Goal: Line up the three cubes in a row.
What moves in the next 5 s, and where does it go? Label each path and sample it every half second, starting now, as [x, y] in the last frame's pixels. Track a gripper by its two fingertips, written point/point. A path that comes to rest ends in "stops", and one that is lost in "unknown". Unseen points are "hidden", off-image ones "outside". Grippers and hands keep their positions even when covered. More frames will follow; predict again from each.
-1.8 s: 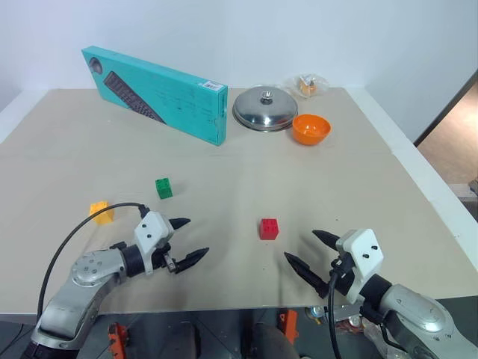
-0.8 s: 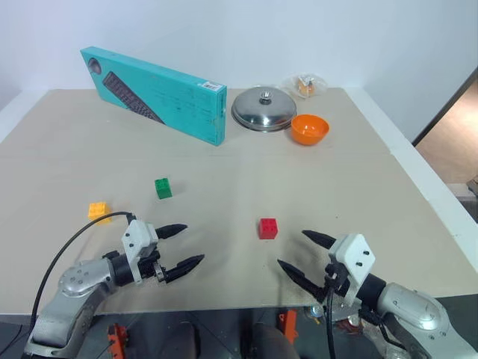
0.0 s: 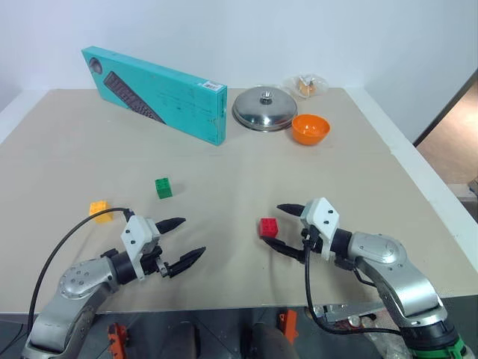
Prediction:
red cube: [269, 229] [267, 228] [264, 228] [255, 221] [241, 229] stops
left gripper: [186, 219]/[206, 248] [188, 220]/[207, 249] [189, 220]/[208, 251] [193, 226]/[209, 261] [189, 232]/[203, 268] [187, 232]/[201, 268] [188, 231]/[202, 266] [168, 214]/[189, 239] [145, 194]/[173, 208] [141, 190]/[173, 199] [144, 188]/[179, 195]
right gripper: [276, 206]/[261, 237] [270, 210]/[258, 235] [263, 213]/[255, 233] [249, 209]/[245, 227] [235, 217]/[232, 235] [230, 220]/[228, 238] [232, 216]/[230, 243] [237, 203]/[230, 238] [243, 190]/[231, 227] [246, 183]/[233, 219] [249, 179]/[234, 213]

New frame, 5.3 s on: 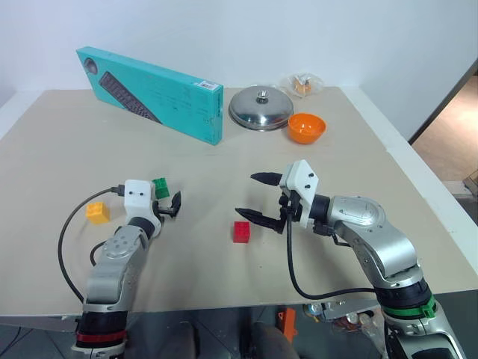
green cube: [160, 188] [165, 187] [165, 186] [163, 184] [186, 196] [195, 216] [200, 224] [202, 230] stops
left gripper: [146, 184]/[180, 191] [153, 183]/[178, 186] [155, 182]/[173, 184] [153, 179]/[173, 184] [179, 191]/[196, 198] [193, 210]/[204, 224] [200, 217]/[208, 234] [206, 221]/[210, 242] [204, 214]/[207, 243] [169, 198]/[184, 223] [108, 187]/[139, 196]
right gripper: [250, 177]/[235, 209] [252, 175]/[236, 207] [253, 176]/[238, 208] [255, 177]/[239, 209] [258, 181]/[243, 214] [258, 193]/[246, 227] [256, 203]/[246, 239] [254, 208]/[247, 246] stops

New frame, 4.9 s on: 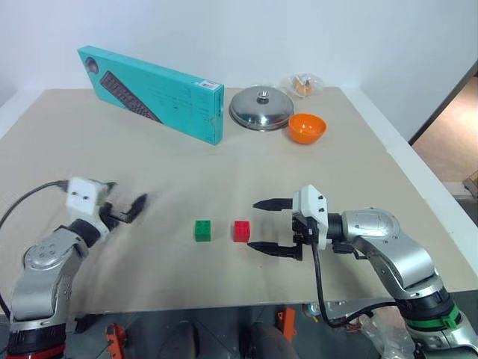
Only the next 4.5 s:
yellow cube: hidden [97, 212] [95, 212] [142, 205] [158, 212] [162, 222] [167, 232] [163, 232] stops
left gripper: [116, 183]/[146, 194] [72, 203]/[108, 200] [82, 209]/[104, 209] [136, 201]/[150, 208] [154, 205]/[165, 218] [160, 214]/[167, 229] [166, 222]/[170, 240] [163, 222]/[167, 245] [161, 215]/[164, 248] [158, 205]/[161, 239]

